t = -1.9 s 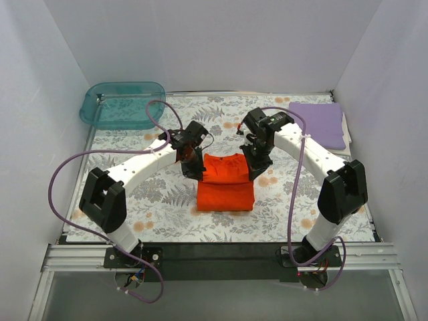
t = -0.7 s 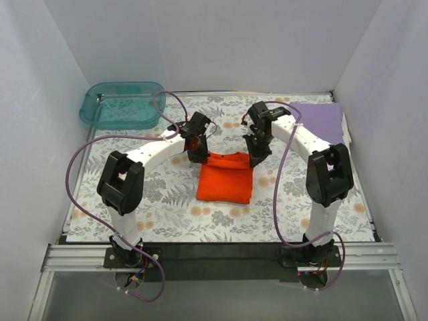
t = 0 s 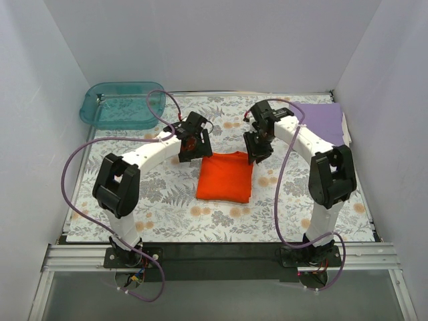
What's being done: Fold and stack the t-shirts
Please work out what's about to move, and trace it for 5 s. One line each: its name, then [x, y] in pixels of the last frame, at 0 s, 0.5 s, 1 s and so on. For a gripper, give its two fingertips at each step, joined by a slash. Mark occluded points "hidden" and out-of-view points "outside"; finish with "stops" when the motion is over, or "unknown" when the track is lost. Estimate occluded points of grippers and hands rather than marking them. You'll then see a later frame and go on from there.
robot's left gripper: [191, 160]/[208, 156] [186, 167]/[206, 161] [191, 164]/[211, 161] [193, 156]/[210, 155] [197, 154]/[210, 154] [198, 154]/[208, 154] [202, 156]/[205, 156] [198, 159]/[200, 158] [193, 159]/[203, 157] [200, 150]/[211, 147] [207, 155]/[216, 151]
robot's right gripper: [249, 164]/[256, 162] [250, 162]/[260, 160] [251, 160]/[259, 158] [250, 163]/[251, 163] [248, 156]/[249, 156] [247, 154]/[248, 154] [246, 152]/[246, 152] [246, 152]/[247, 151] [244, 147]/[249, 145] [235, 151]/[239, 150] [232, 155]/[236, 156]

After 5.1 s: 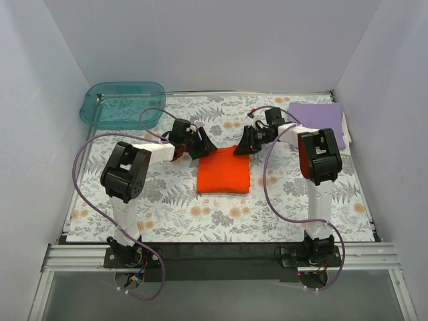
robot's left gripper: [207, 154]/[216, 149] [198, 148]/[212, 140] [209, 183]/[214, 180] [207, 189]/[209, 188] [207, 189]/[209, 188] [202, 172]/[207, 168] [201, 154]/[206, 151] [189, 154]/[202, 147] [222, 172]/[237, 179] [234, 185]/[244, 194] [241, 185]/[248, 192]
robot's right gripper: [234, 153]/[237, 154] [229, 153]/[233, 153] [212, 186]/[213, 186] [218, 191]/[219, 191] [238, 191]/[238, 191] [242, 164]/[242, 164] [242, 150]/[242, 151] [252, 149]/[256, 150] [265, 159]/[282, 163] [273, 173]/[292, 181] [274, 178]/[292, 188]

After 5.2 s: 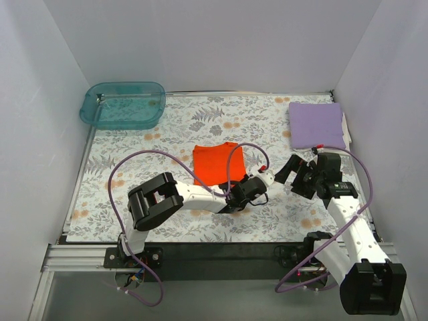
orange t-shirt: [219, 169] [218, 168] [220, 169] [227, 162] [235, 154] [265, 133] [288, 123] [304, 122] [308, 124] [311, 125] [314, 125]
robot's left gripper: [243, 187]/[245, 189] [238, 175]/[241, 177] [238, 177]/[240, 178] [236, 177]/[241, 180] [197, 165]/[221, 165] [168, 184]/[190, 177] [166, 189]/[189, 182] [165, 192]/[188, 184] [163, 194]/[186, 187] [163, 195]/[186, 187] [157, 183]/[181, 173]
robot's right gripper: [273, 178]/[291, 188] [263, 174]/[276, 187] [238, 161]/[247, 175] [230, 170]/[232, 172] [247, 155]/[249, 155] [281, 123]/[283, 123] [295, 117]/[296, 116] [321, 116]/[322, 115] [322, 126]/[324, 126] [323, 129]/[333, 129] [335, 124]/[353, 127]

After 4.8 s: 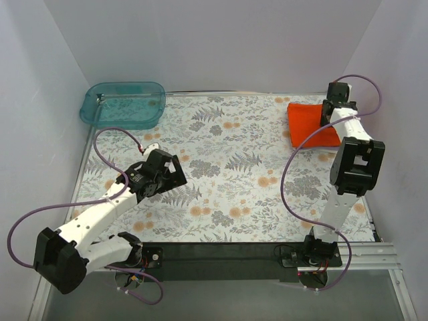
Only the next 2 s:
robot's left gripper: [161, 188]/[184, 179] [137, 177]/[161, 162] [111, 178]/[132, 164] [114, 180]/[135, 167] [121, 181]/[139, 169]
robot's right gripper: [332, 126]/[347, 127] [337, 124]/[363, 134] [327, 156]/[354, 169] [318, 165]/[343, 178] [316, 167]/[340, 180]

